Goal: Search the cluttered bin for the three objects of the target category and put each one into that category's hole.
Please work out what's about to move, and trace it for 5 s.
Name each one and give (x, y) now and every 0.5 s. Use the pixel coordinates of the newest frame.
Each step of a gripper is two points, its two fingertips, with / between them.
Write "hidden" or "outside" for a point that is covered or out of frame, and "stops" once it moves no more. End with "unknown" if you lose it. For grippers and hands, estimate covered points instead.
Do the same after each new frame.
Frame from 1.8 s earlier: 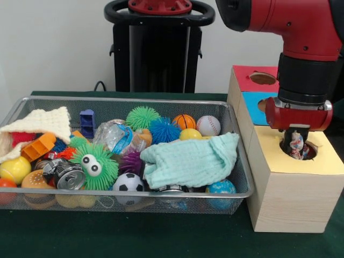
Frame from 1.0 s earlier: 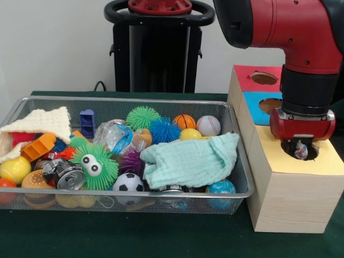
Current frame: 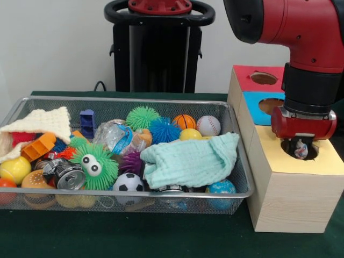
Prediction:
gripper: (290, 170)/(290, 170) (290, 170)/(290, 170) (290, 170)/(290, 170) (293, 174)/(280, 173) (293, 174)/(280, 173) (283, 174)/(282, 174) (282, 172)/(282, 172) (287, 162)/(287, 162) (286, 156)/(286, 156) (287, 151)/(287, 151) (288, 143)/(288, 143)

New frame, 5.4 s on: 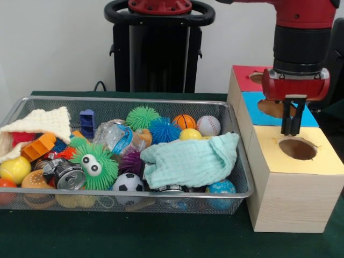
gripper: (286, 134)/(286, 134) (248, 124)/(248, 124) (202, 122)/(202, 122) (191, 126)/(191, 126) (198, 136)/(198, 136) (201, 137)/(201, 137) (202, 139)/(202, 139) (200, 138)/(200, 138) (158, 116)/(158, 116) (131, 114)/(131, 114) (135, 122)/(135, 122)

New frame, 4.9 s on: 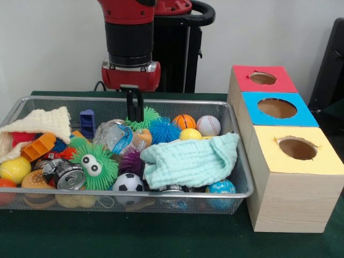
gripper: (133, 120)/(133, 120) (136, 129)/(136, 129) (136, 139)/(136, 139) (129, 133)/(129, 133) (110, 122)/(110, 122) (96, 129)/(96, 129) (115, 139)/(115, 139) (120, 141)/(120, 141) (163, 144)/(163, 144) (214, 148)/(203, 149) (215, 151)/(195, 154)

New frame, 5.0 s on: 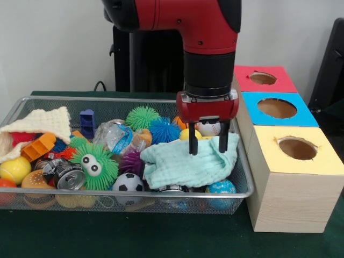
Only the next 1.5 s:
gripper: (216, 151)/(196, 153) (201, 158)/(181, 159) (193, 172)/(174, 173) (181, 174)/(179, 175)

